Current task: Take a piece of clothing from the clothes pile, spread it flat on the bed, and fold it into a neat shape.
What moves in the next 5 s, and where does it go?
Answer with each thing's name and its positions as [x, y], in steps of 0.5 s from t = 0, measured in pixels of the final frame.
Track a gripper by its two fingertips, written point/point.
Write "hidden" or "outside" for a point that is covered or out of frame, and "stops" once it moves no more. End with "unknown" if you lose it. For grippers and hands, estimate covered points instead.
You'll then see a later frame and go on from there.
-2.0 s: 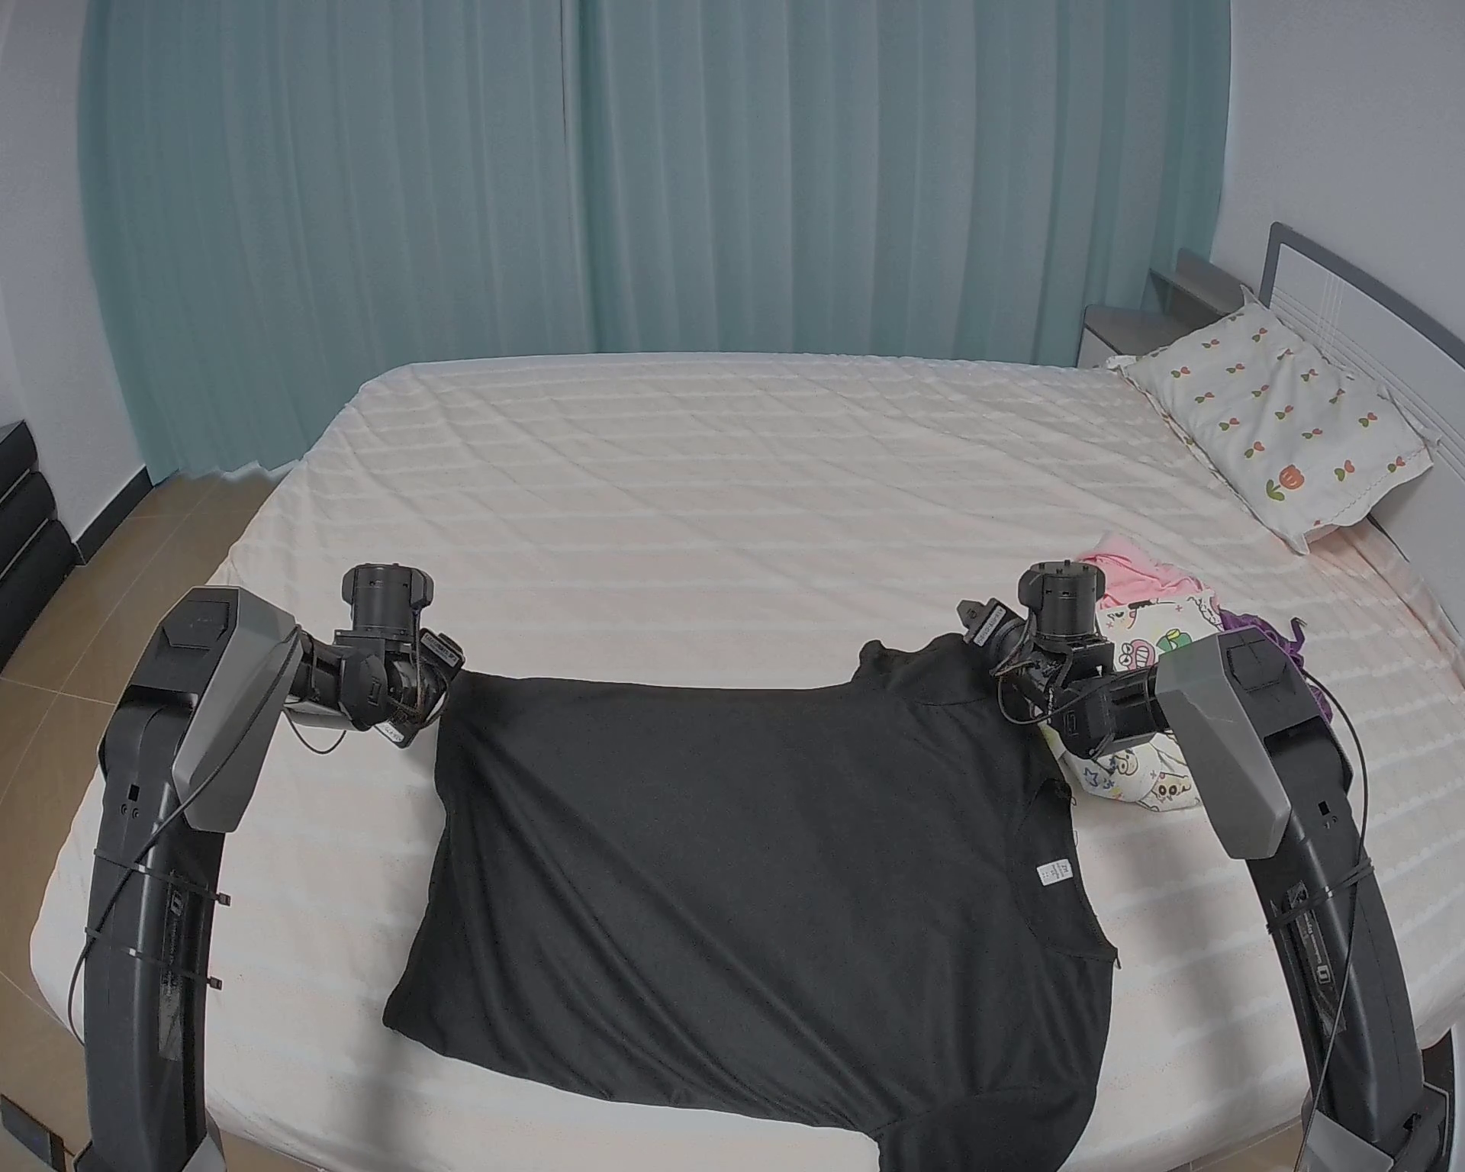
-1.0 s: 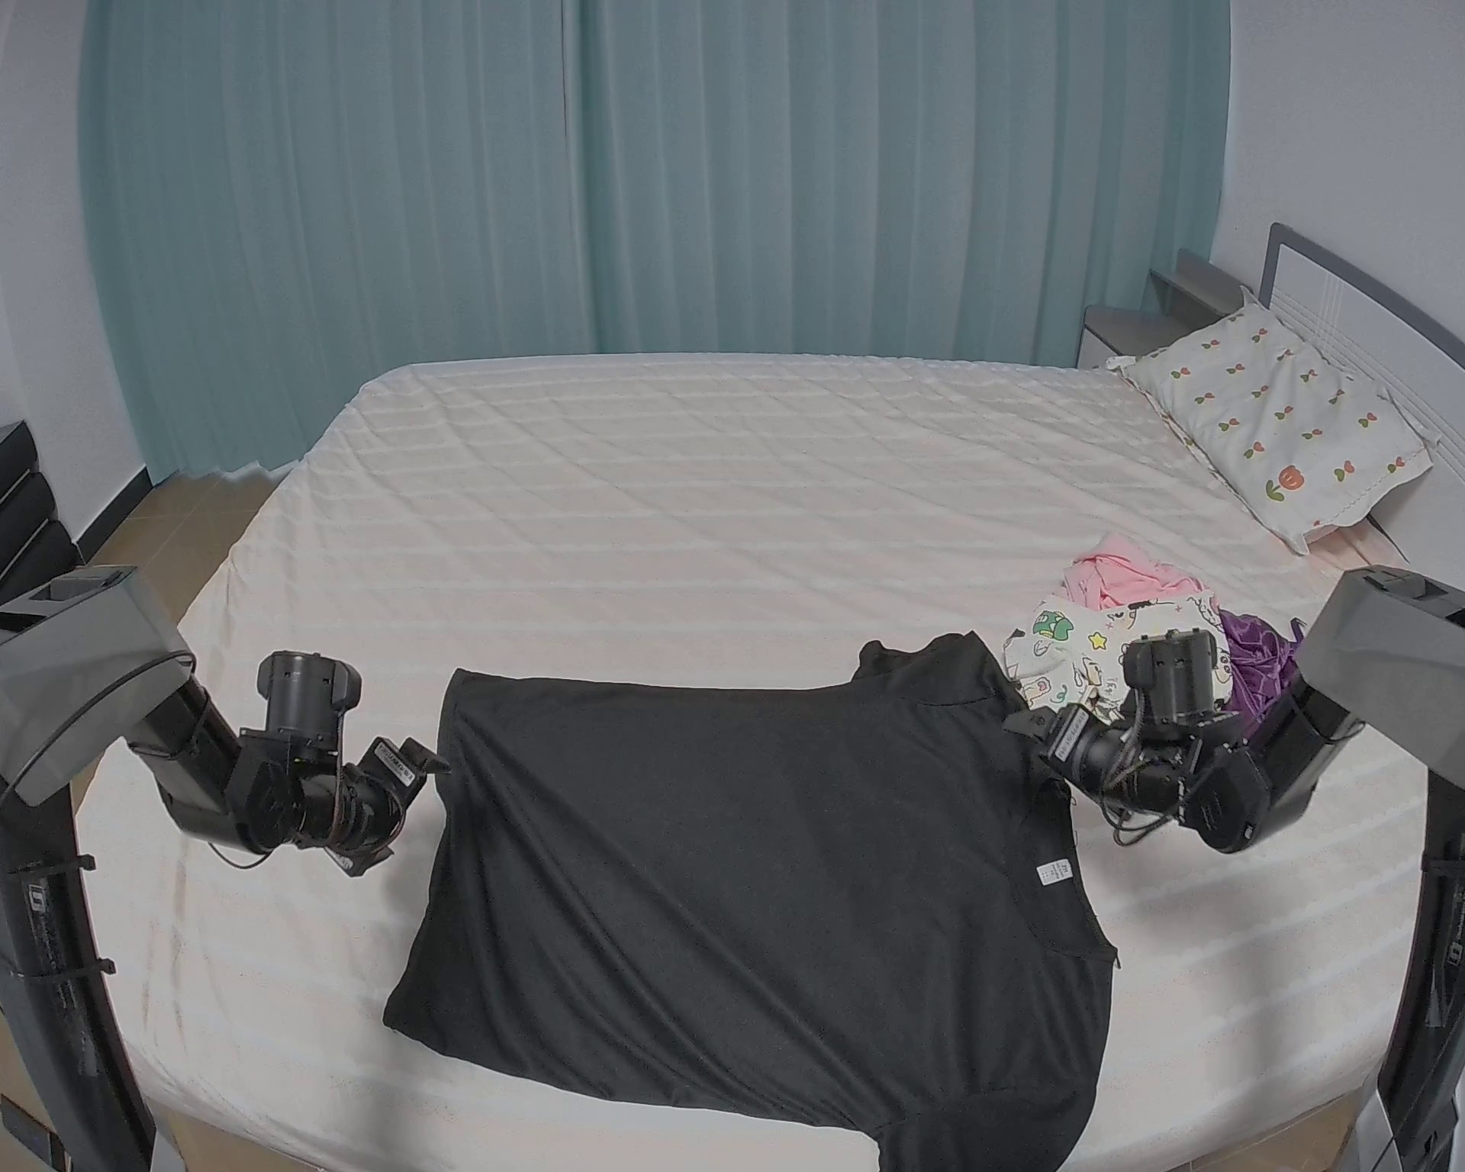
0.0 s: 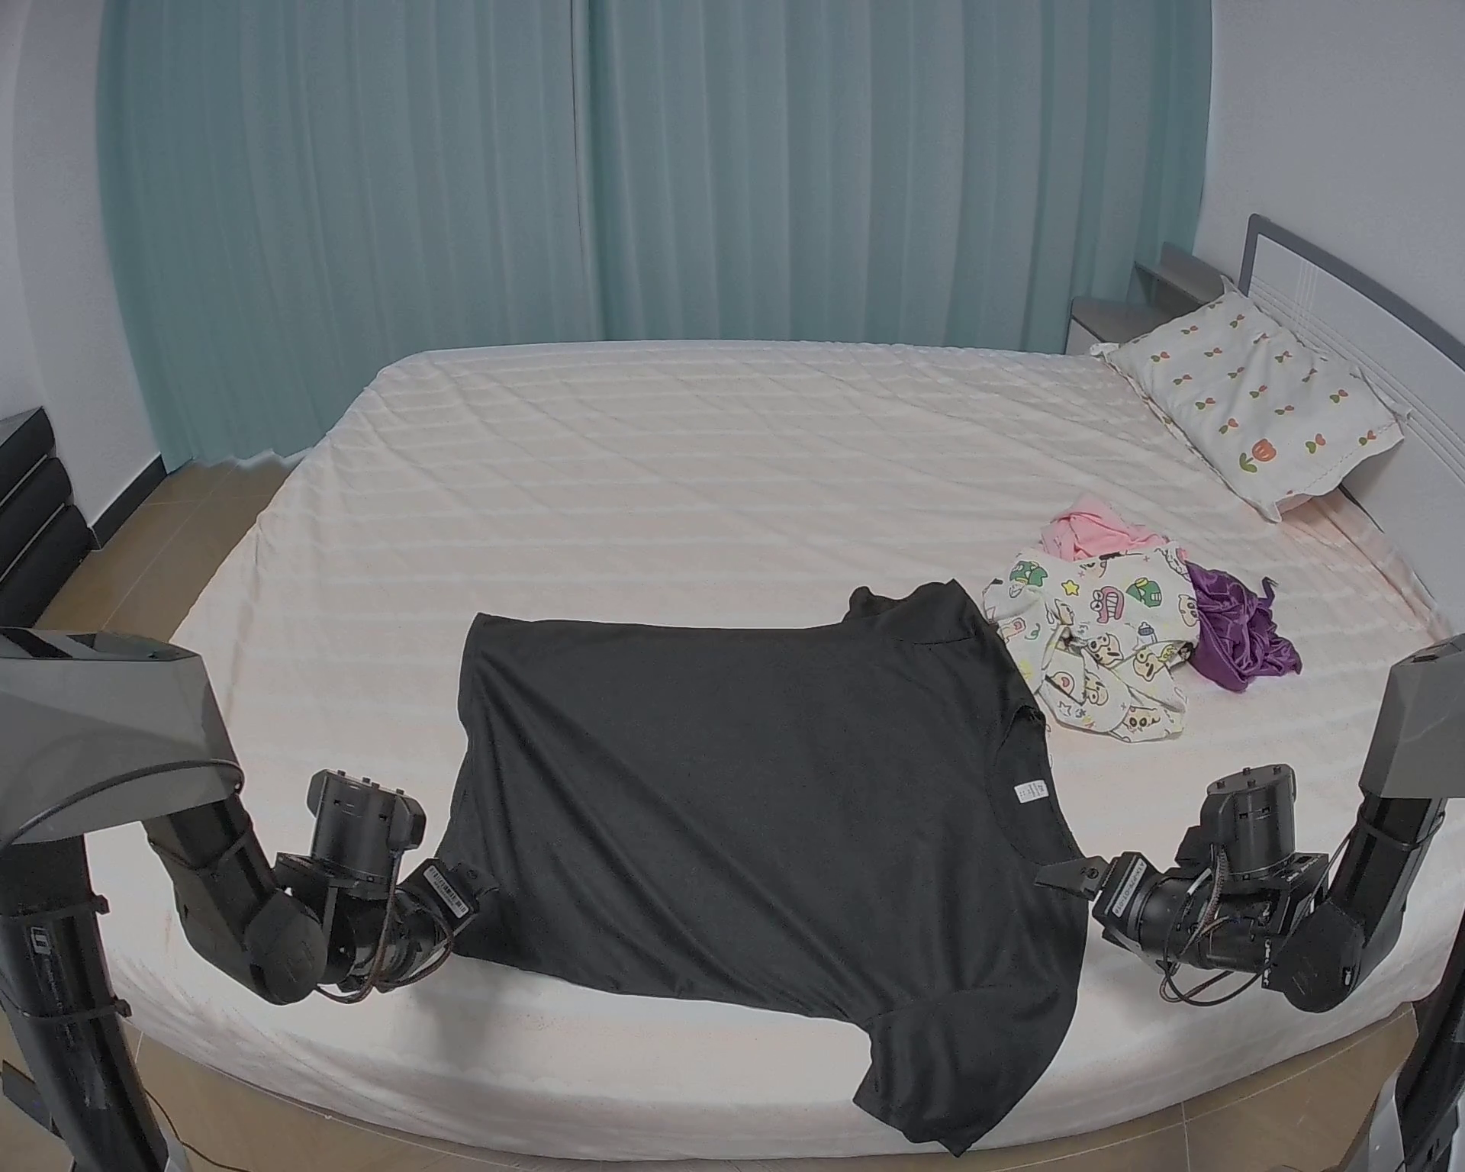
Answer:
robot's left gripper: [413, 951]/[487, 885] [430, 938]/[476, 902] [422, 971]/[427, 968] [402, 1005]/[407, 1003] [409, 1014]/[414, 1012] [409, 1014]/[415, 1012] [410, 1017]/[415, 1015] [414, 1042]/[420, 1040] stops
robot's right gripper: [1043, 874]/[1106, 929] [1041, 890]/[1105, 941] [1041, 960]/[1118, 984] [1039, 1012]/[1120, 1022] [1010, 960]/[1087, 976] [994, 949]/[1072, 966] [1058, 966]/[1062, 967] [1105, 921]/[1109, 922] [1050, 854]/[1114, 873] [1040, 934]/[1114, 937] [1052, 894]/[1057, 895]

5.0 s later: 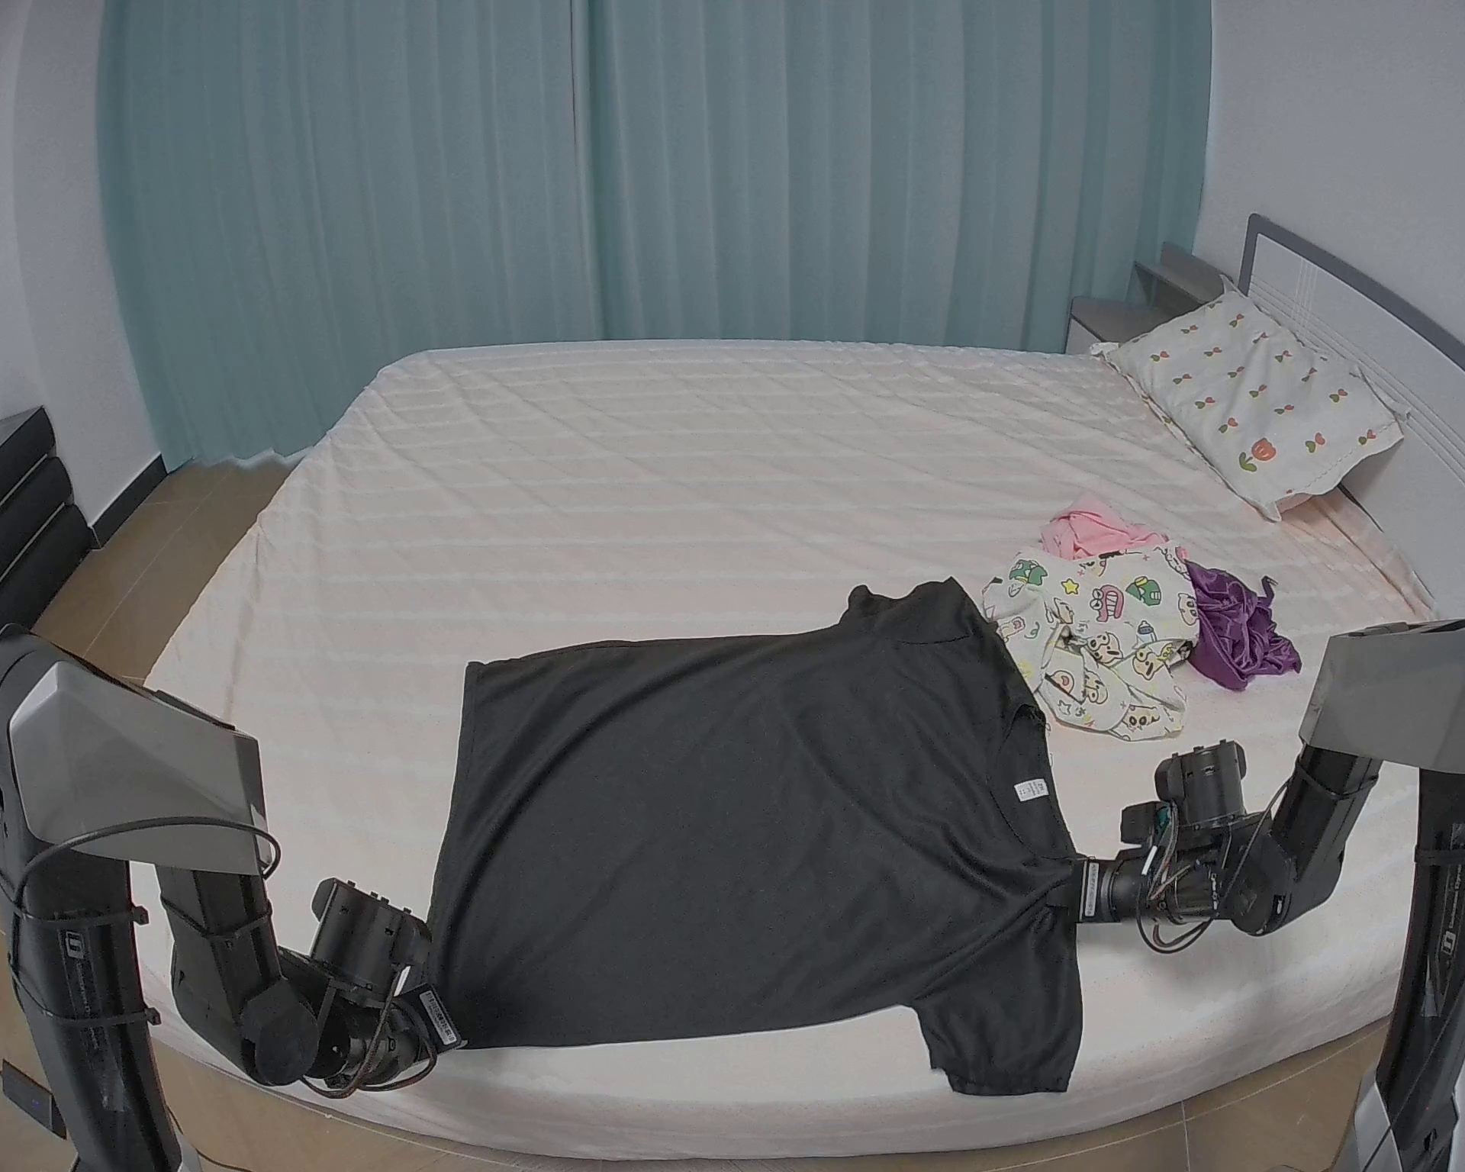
black T-shirt: [765, 838] [762, 829] [762, 829] [762, 829] [764, 832] [766, 837] [769, 846] [771, 857] [768, 874] [765, 907] [762, 919]
robot's left gripper: [425, 1037]/[430, 1035] [425, 1036]/[430, 1034] [425, 1036]/[430, 1034] [424, 1035]/[430, 1033] [424, 1035]/[429, 1033] [419, 1028]/[424, 1026] [387, 1023]/[392, 1022] [395, 1023]/[400, 1021] [398, 1057]/[404, 1056] [386, 1099]/[392, 1099] [375, 1138]/[381, 1138]
robot's right gripper: [1052, 894]/[1057, 895] [1018, 871]/[1068, 874] [1039, 957]/[1116, 955] [1017, 1017]/[1099, 1001] [1029, 1048]/[1062, 1042] [1082, 1054]/[1087, 1053] [1123, 1081]/[1128, 1080] [1135, 1099]/[1141, 1098] [1139, 1120]/[1145, 1119] [1164, 1138]/[1170, 1136] [1174, 1138]/[1180, 1136]

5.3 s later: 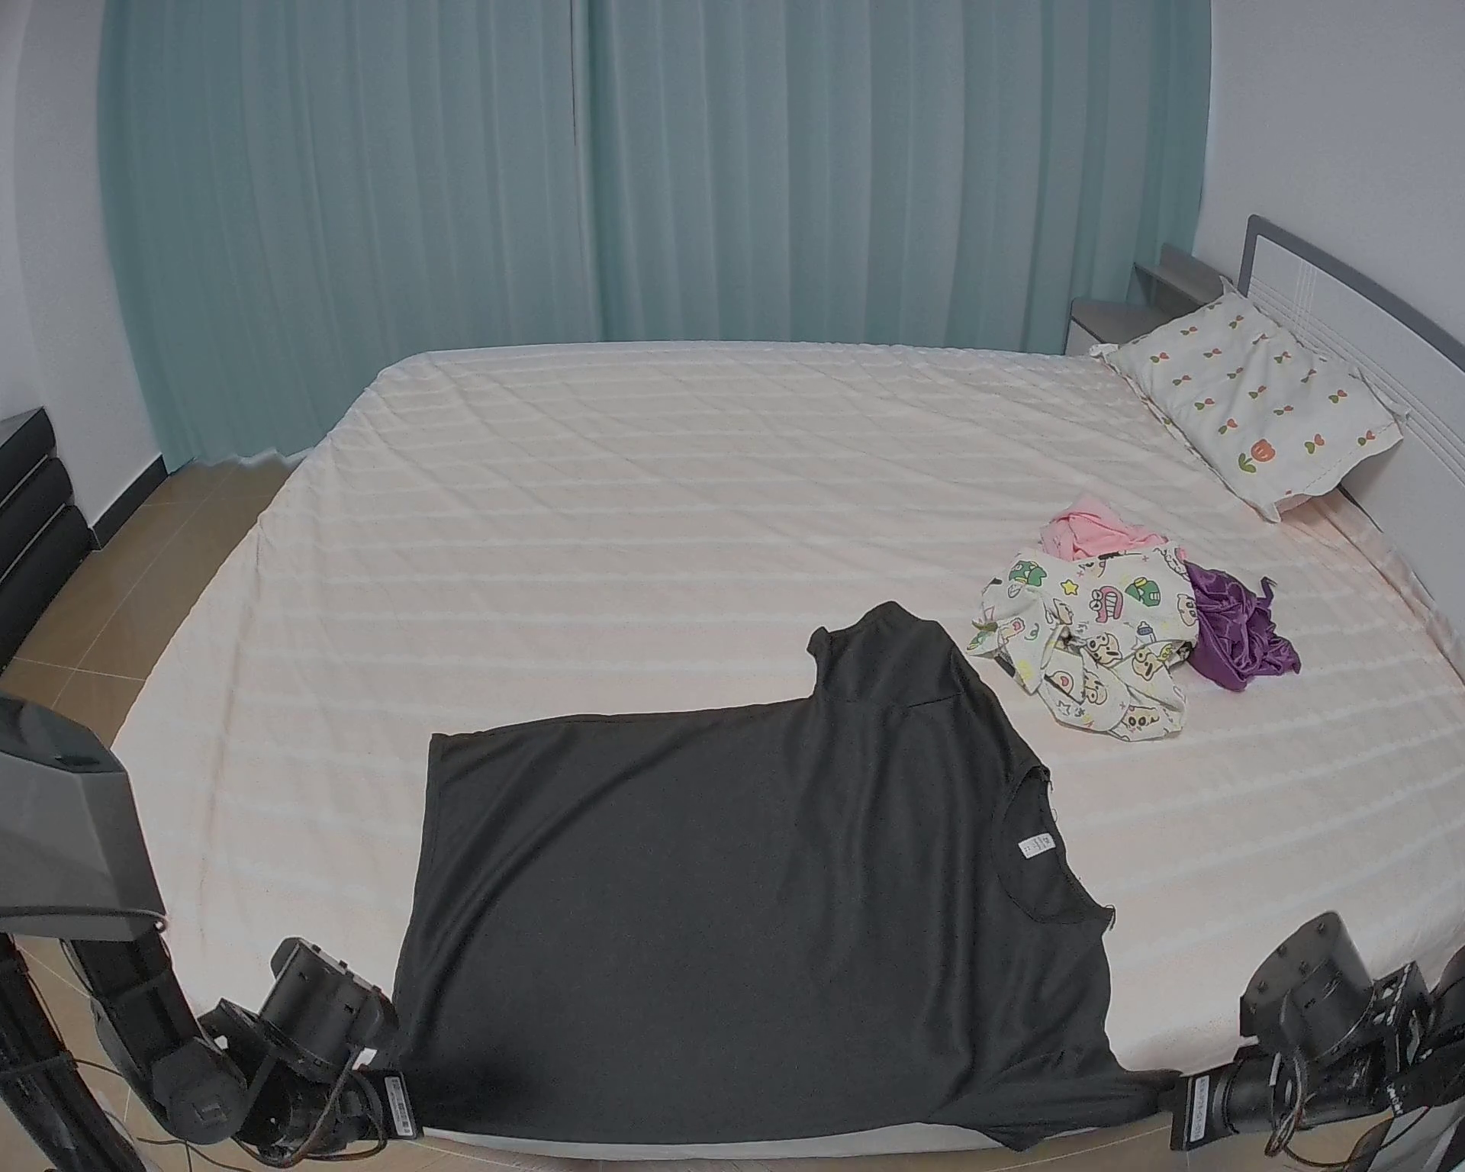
black T-shirt: [760, 922] [754, 902] [749, 890] [748, 876] [749, 862] stops
robot's left gripper: [377, 1108]/[383, 1108] [373, 1063]/[379, 1062] [371, 1053]/[378, 1052] [360, 961]/[366, 959] [380, 924]/[385, 922] [405, 898]/[410, 896] [418, 888]/[423, 886] [375, 908]/[462, 863] [351, 927]/[437, 878] [347, 942]/[434, 895] [360, 932]/[445, 879]
robot's right gripper: [1165, 1097]/[1171, 1096] [1158, 991]/[1163, 990] [1139, 945]/[1144, 944] [1119, 841]/[1125, 841] [1093, 795]/[1099, 795] [1075, 764]/[1081, 765] [1052, 760]/[1058, 761] [1046, 773]/[1052, 773] [1057, 820]/[1063, 820] [1056, 937]/[1114, 927] [1024, 919]/[1117, 912]

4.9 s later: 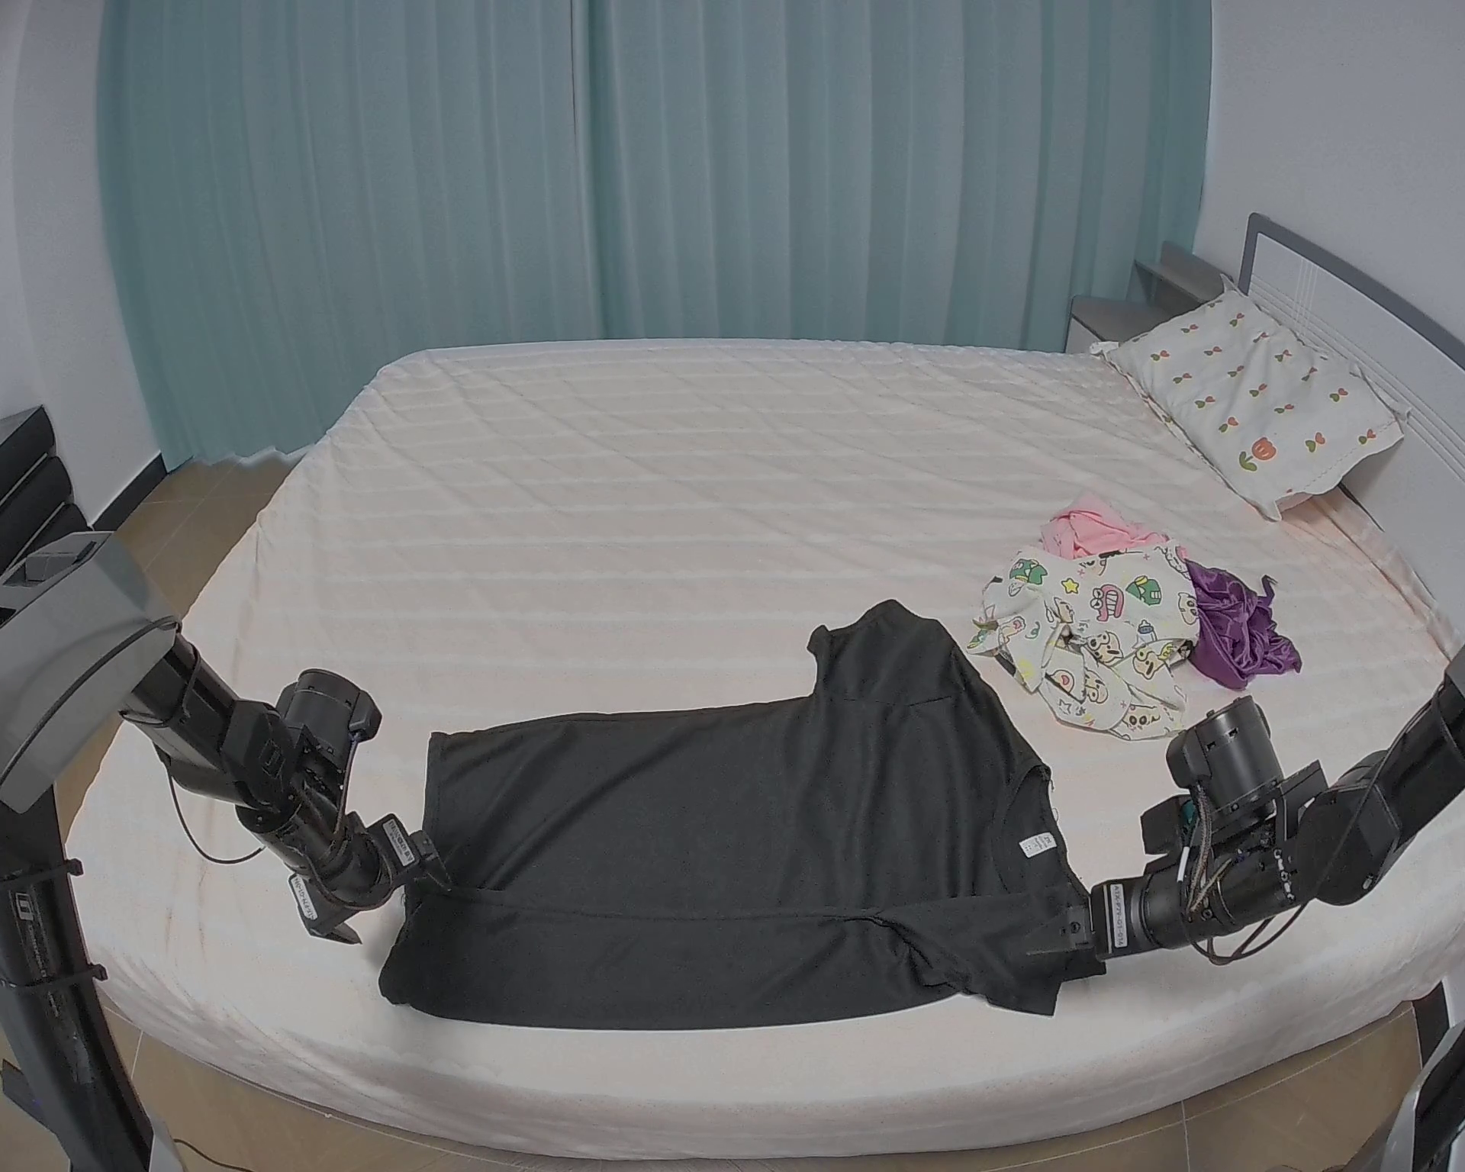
robot's left gripper: [357, 936]/[443, 885] [372, 927]/[454, 869] [374, 929]/[456, 874] [377, 934]/[458, 879] [378, 934]/[458, 879] [377, 936]/[458, 882] [377, 936]/[458, 881] [378, 925]/[458, 870] [391, 919]/[467, 870] [415, 917]/[420, 914] [413, 917]/[418, 914]
robot's right gripper: [1031, 942]/[1127, 929] [999, 900]/[1083, 909] [1010, 900]/[1087, 914] [995, 885]/[1069, 905] [1035, 890]/[1039, 891] [1049, 856]/[1053, 857] [1047, 841]/[1051, 843] [1013, 831]/[1075, 862] [1009, 842]/[1070, 872] [1008, 847]/[1069, 877] [1004, 857]/[1055, 880]

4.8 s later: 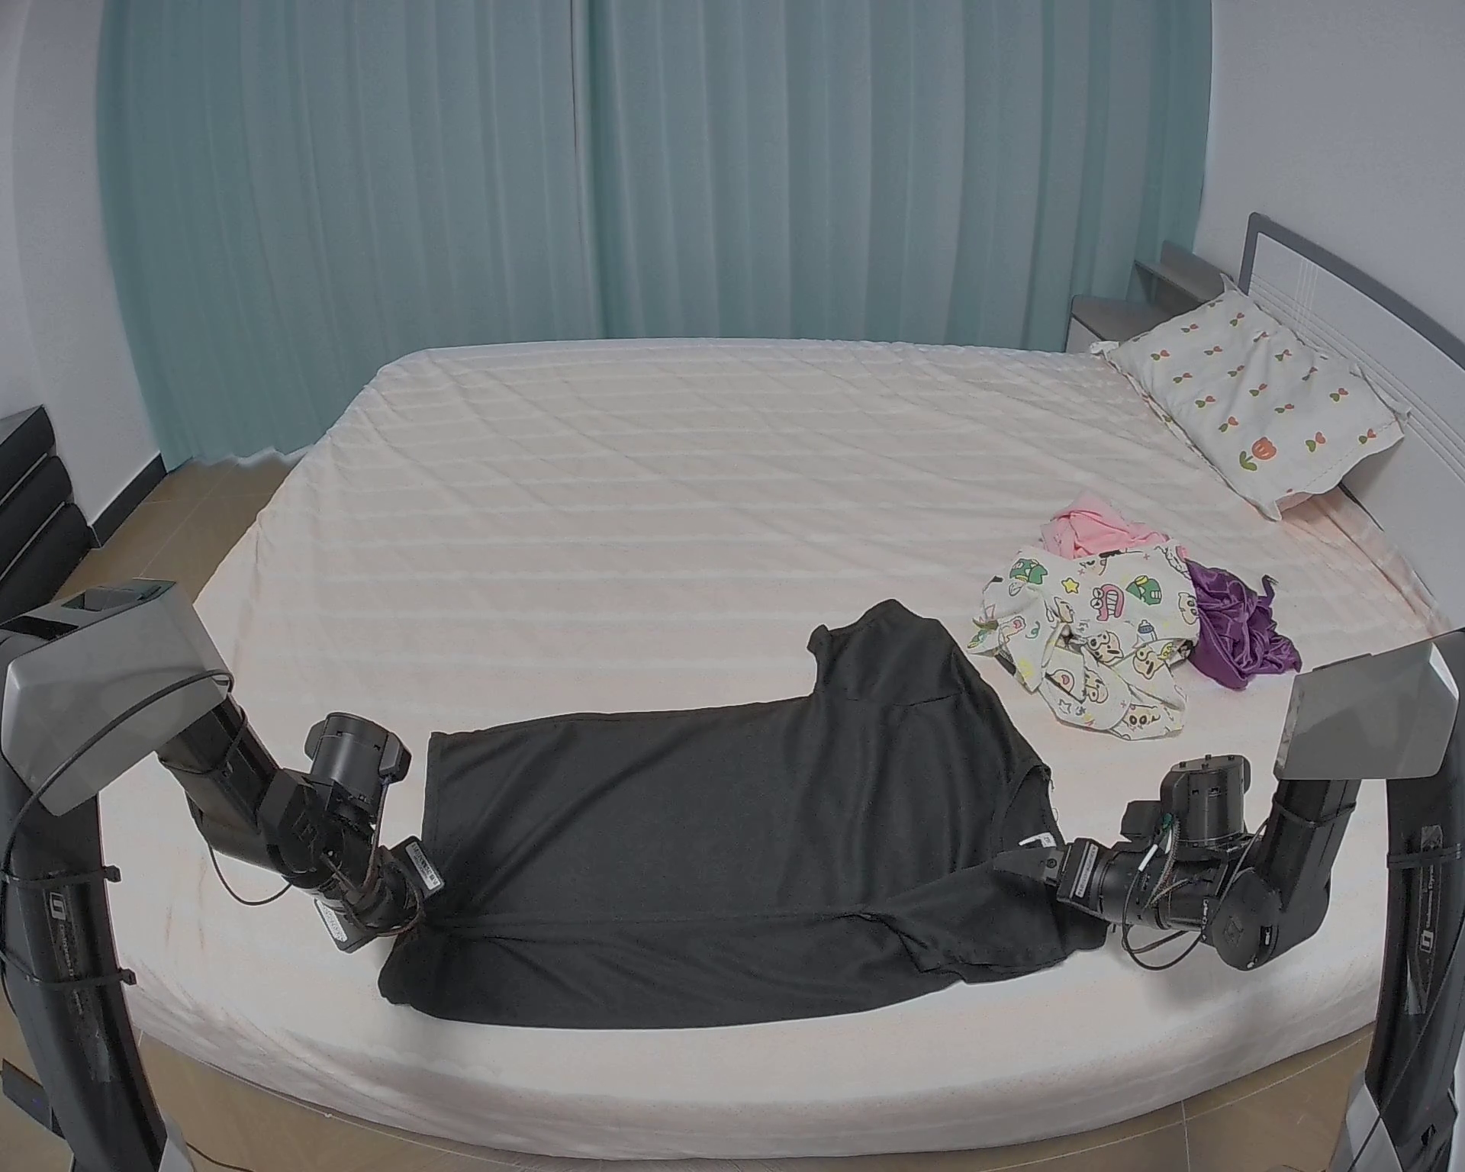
black T-shirt: [751, 856] [751, 856] [753, 854] [753, 854] [753, 854] [753, 854] [753, 871] [753, 913] stops
robot's left gripper: [413, 917]/[417, 914] [413, 915]/[418, 912] [417, 898]/[422, 894] [416, 902]/[421, 899] [386, 928]/[453, 879] [366, 895]/[436, 827] [359, 874]/[426, 801] [359, 873]/[425, 799] [372, 858]/[436, 783] [390, 811]/[453, 748] [405, 790]/[466, 737]
robot's right gripper: [1001, 858]/[1061, 886] [1035, 863]/[1038, 865] [1065, 850]/[1068, 852] [1081, 843]/[1084, 845] [1048, 834]/[1097, 864] [1057, 810]/[1106, 857] [1054, 813]/[1103, 859] [1051, 815]/[1101, 861] [1046, 819]/[1096, 863] [1038, 824]/[1090, 868] [1028, 827]/[1081, 869]

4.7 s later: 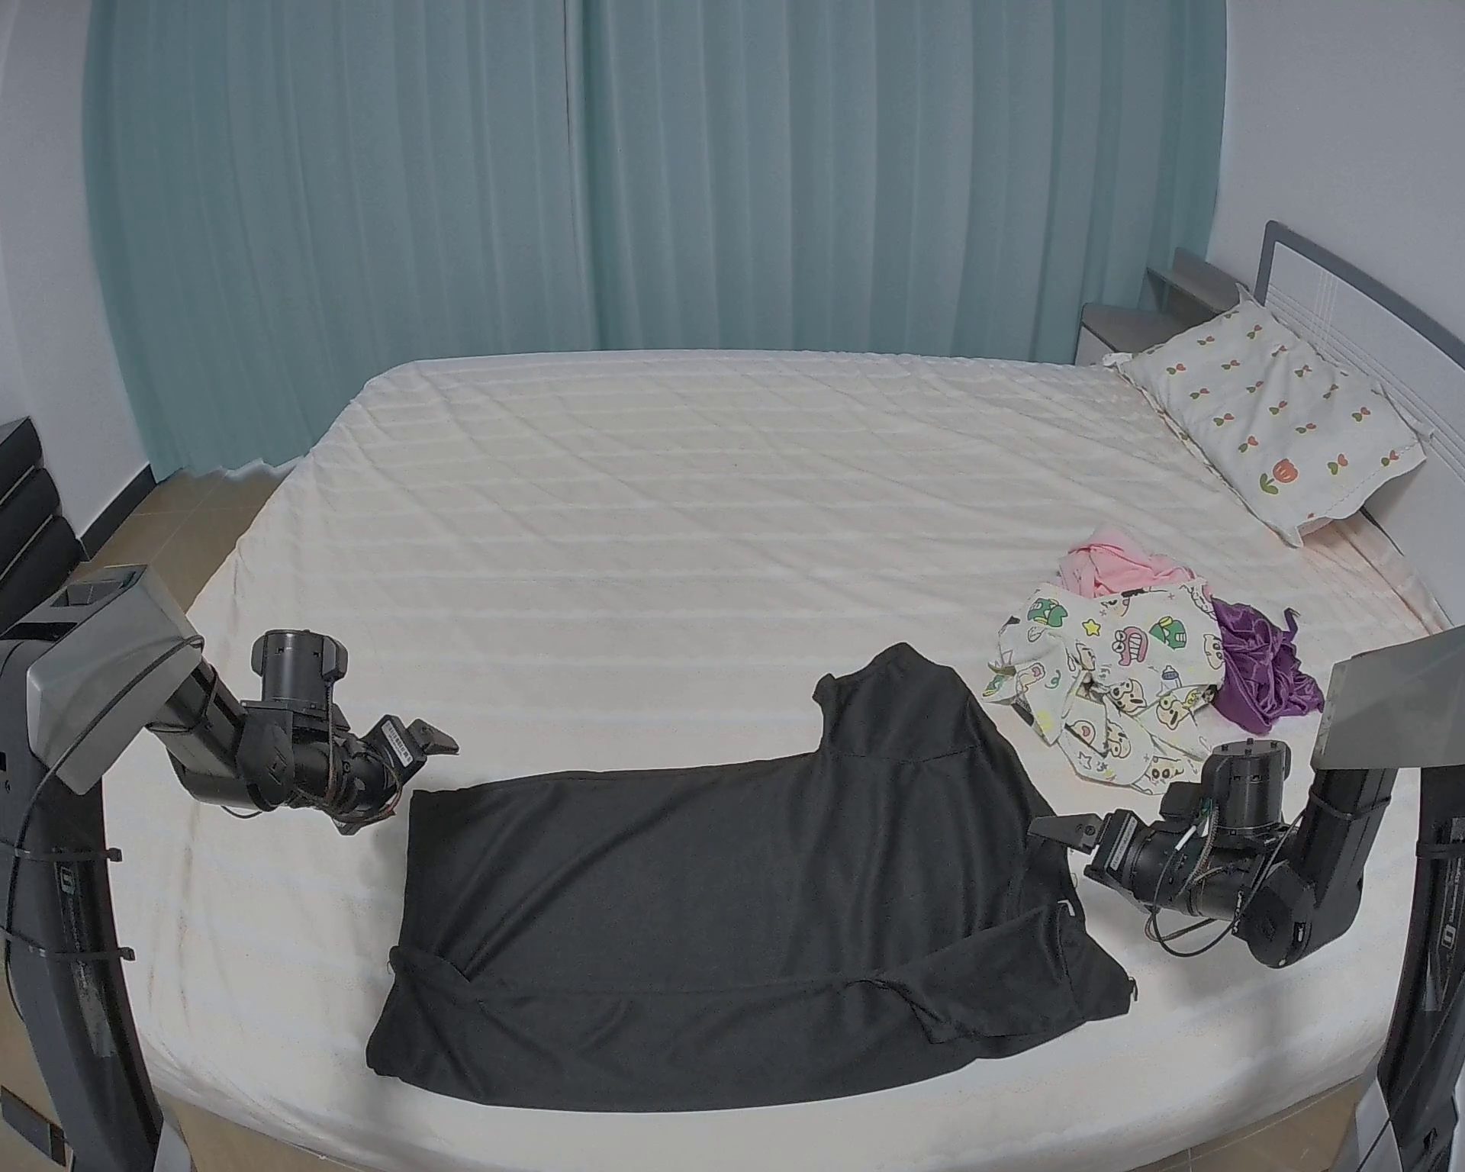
robot's left gripper: [392, 809]/[454, 749] [412, 809]/[474, 759] [412, 812]/[473, 760] [414, 810]/[469, 769] [436, 780]/[440, 776] [426, 772]/[430, 768] [424, 776]/[427, 772] [424, 779]/[427, 774] [421, 773]/[424, 768] [405, 766]/[409, 762] [394, 754]/[397, 750]
robot's right gripper: [1035, 825]/[1087, 867] [1025, 830]/[1079, 872] [1023, 832]/[1077, 873] [1023, 831]/[1076, 872] [981, 766]/[1040, 807] [936, 700]/[1013, 722] [920, 706]/[997, 724] [938, 705]/[1011, 729] [986, 715]/[991, 717] [992, 706]/[996, 708] [994, 704]/[998, 707]

